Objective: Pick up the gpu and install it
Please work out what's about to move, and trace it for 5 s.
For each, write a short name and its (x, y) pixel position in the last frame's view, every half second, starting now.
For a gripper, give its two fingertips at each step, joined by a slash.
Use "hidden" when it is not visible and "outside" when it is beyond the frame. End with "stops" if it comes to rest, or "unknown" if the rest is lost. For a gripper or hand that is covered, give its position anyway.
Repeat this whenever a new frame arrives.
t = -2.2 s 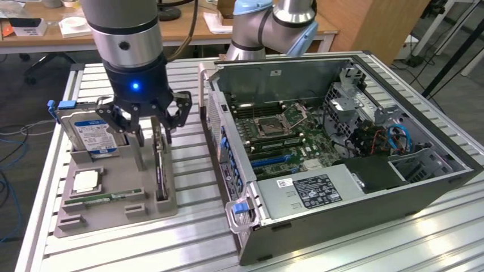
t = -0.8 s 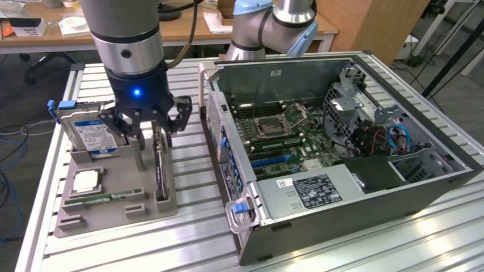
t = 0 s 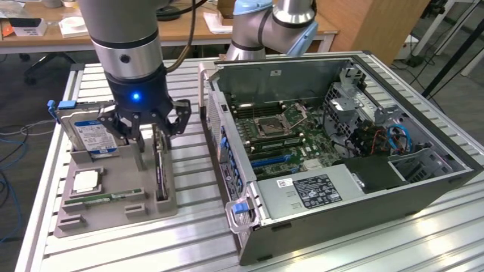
gripper: (168, 148)/(144, 150) (168, 148)/(144, 151) (168, 151)/(144, 154) (169, 154)/(145, 157) (169, 157)/(145, 159) (169, 159)/(146, 161) (169, 161)/(146, 164) (170, 163)/(147, 166) (169, 165)/(147, 168) stops

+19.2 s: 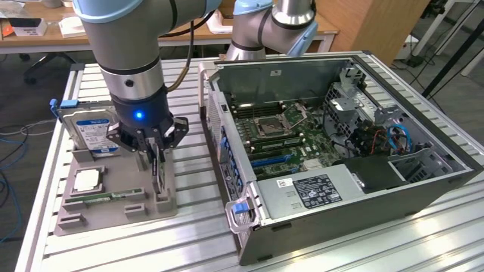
graphics card: (157, 158) (157, 157) (157, 156) (156, 155) (156, 154) (155, 153) (155, 151) stops
gripper: (162, 160)/(153, 161) (162, 160)/(153, 160) (162, 159)/(153, 160) (161, 157)/(152, 158) (161, 155)/(152, 156) (160, 153)/(151, 154) (160, 151)/(150, 152) (159, 149)/(150, 150) stops

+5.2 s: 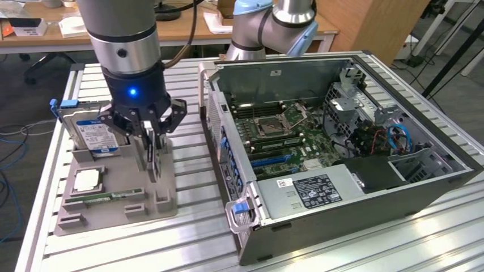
graphics card: (153, 149) (152, 147) (151, 145) (150, 142) (149, 139) (148, 137) (148, 134) (147, 132) (146, 130) (146, 127) (144, 124)
gripper: (158, 147)/(149, 147) (157, 143)/(148, 144) (156, 140)/(147, 141) (155, 136)/(145, 137) (154, 133)/(144, 134) (153, 129)/(143, 130) (152, 126)/(142, 127) (152, 123)/(141, 123) (151, 120)/(140, 120) (150, 117)/(139, 118) (149, 113)/(138, 114)

